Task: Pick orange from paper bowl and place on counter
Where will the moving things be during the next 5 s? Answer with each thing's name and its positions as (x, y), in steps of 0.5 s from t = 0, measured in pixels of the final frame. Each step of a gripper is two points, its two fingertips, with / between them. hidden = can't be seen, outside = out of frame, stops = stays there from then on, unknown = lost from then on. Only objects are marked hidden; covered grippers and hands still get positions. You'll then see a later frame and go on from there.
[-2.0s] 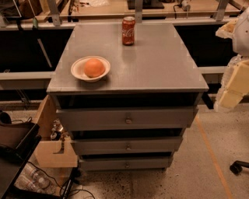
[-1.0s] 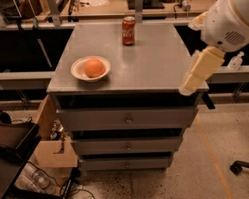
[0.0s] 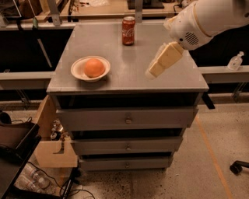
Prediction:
robot gripper: (149, 76)/(164, 24) (138, 69)/(150, 21) (127, 64)/(135, 24) (118, 63)/(123, 29) (111, 68)/(114, 36) (104, 69)/(105, 39) (99, 70)/(98, 40) (96, 71)/(94, 43) (94, 72)/(92, 45) (91, 74)/(89, 51) (89, 75)/(87, 56)

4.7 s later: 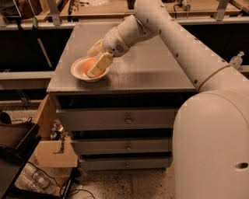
orange: (95, 68) (94, 68) (94, 68) (93, 68) (92, 68) (92, 69) (93, 58) (96, 42) (111, 34) (125, 35) (129, 44)
robot gripper: (89, 75)/(88, 54) (89, 75)/(86, 57) (88, 75)/(86, 58) (87, 75)/(85, 59) (86, 75)/(84, 59) (85, 76)/(83, 59) (86, 65)/(84, 48) (89, 47)/(87, 31) (103, 38)/(103, 22) (116, 39)/(118, 23) (121, 48)/(123, 34)

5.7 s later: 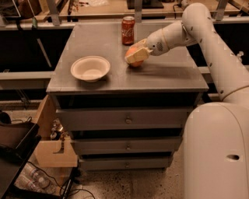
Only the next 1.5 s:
robot gripper: (127, 61)/(130, 48) (128, 64)/(131, 47) (128, 66)/(133, 46) (129, 68)/(135, 45)

